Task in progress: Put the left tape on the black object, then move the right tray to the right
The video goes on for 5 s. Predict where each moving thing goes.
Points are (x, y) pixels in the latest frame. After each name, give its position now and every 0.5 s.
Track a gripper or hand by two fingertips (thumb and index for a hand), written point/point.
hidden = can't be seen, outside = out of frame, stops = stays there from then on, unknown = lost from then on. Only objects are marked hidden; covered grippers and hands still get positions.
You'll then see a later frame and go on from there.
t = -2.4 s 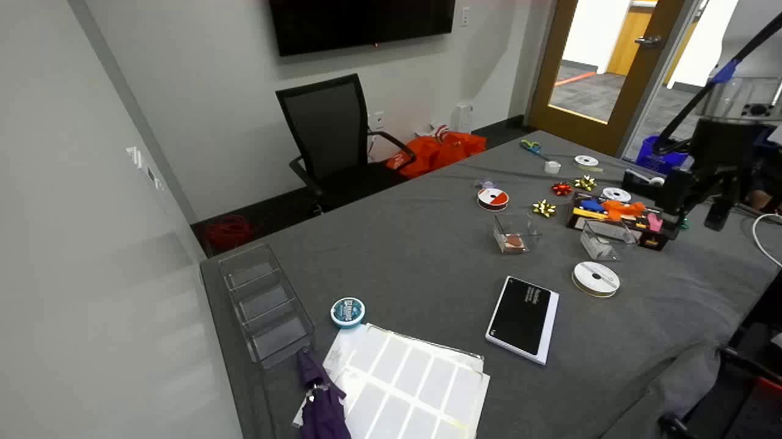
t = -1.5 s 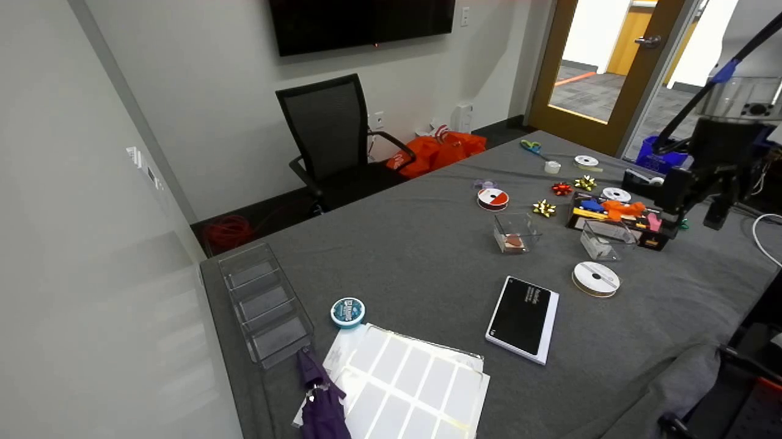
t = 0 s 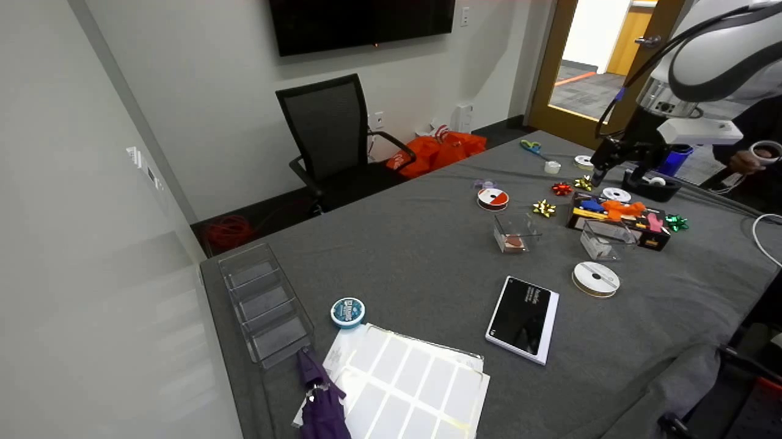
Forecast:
clear plastic container: (606, 241) (606, 241) (606, 241) (606, 241) (606, 241) (606, 241) (608, 241) (612, 240) (607, 247) (598, 254) (586, 263)
white ribbon spool: (595, 279) (595, 279) (595, 279) (595, 279) (595, 279) (595, 279) (595, 279) (595, 280) (596, 284) (596, 290) (595, 295)
human hand: (758, 155)/(749, 162) (759, 134)/(751, 140) (759, 130)/(751, 135) (756, 146)/(748, 151) (756, 156)/(748, 162) (755, 165)/(748, 171) (757, 164)/(750, 170) (761, 155)/(752, 161) (766, 143)/(757, 149) (769, 137)/(760, 143) (742, 118)/(732, 124)
gripper: (630, 182)/(597, 183) (629, 183)/(596, 184) (627, 192)/(593, 193) (619, 207)/(586, 207) (609, 215)/(577, 215) (608, 220)/(577, 221) (603, 226)/(587, 227) (594, 225)/(592, 225) (588, 226)/(586, 226) (577, 239)/(576, 239) (563, 243)/(561, 243)

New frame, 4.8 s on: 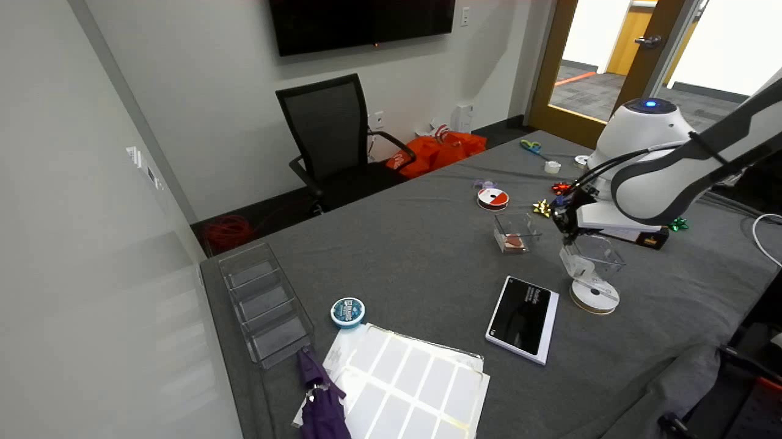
clear plastic container: (591, 260) (575, 276) (560, 288) (552, 291) (548, 291) stops
human hand: outside (730, 123)/(718, 131) (713, 132)/(700, 141) outside outside outside outside outside outside outside outside
gripper: (568, 240)/(566, 240) (553, 254)/(551, 254) (538, 267)/(536, 266) (532, 267)/(530, 267) (541, 264)/(520, 257) (566, 223)/(530, 212) (618, 204)/(580, 202) (686, 191)/(648, 198) (702, 187)/(665, 197) stops

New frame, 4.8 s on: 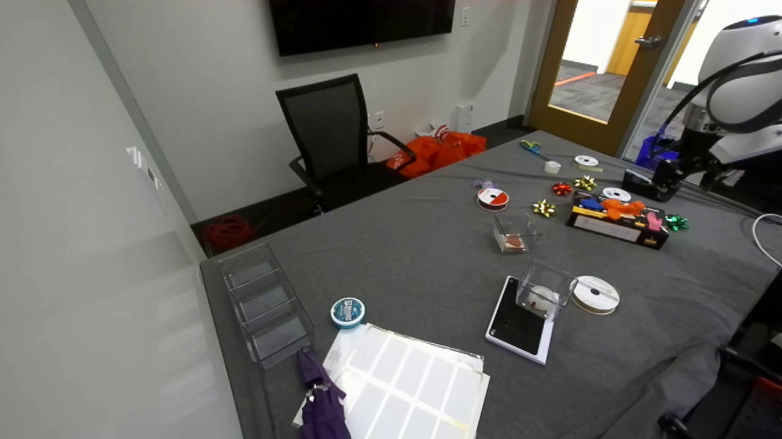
gripper: (702, 187)/(665, 197) (702, 187)/(665, 197) (702, 187)/(665, 197) (702, 187)/(665, 197) (702, 187)/(665, 197) (702, 187)/(665, 197) (702, 187)/(665, 197) (702, 187)/(665, 197) (702, 187)/(665, 197) (696, 188)/(661, 199) (680, 188)/(649, 197)

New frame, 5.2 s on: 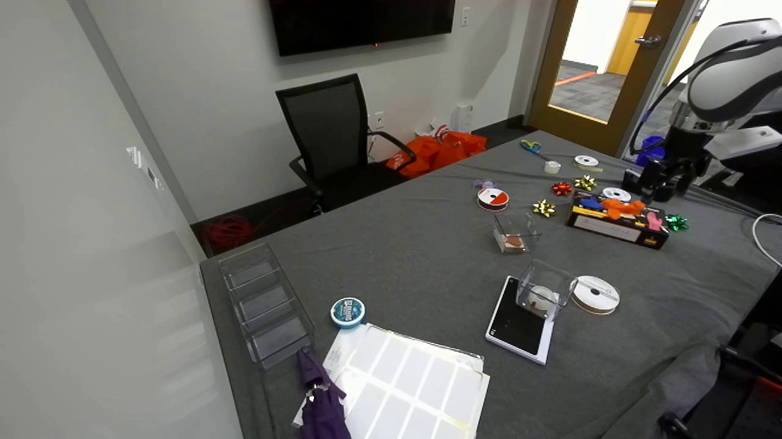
gripper: (677, 192)/(648, 201) (668, 190)/(642, 201) (640, 204)/(614, 207) (620, 199)/(591, 197) (629, 195)/(597, 195) (630, 199)/(598, 198) (634, 206)/(601, 202) (638, 223)/(603, 216) (626, 230)/(610, 226) (618, 226)/(618, 226) (604, 206)/(604, 206)

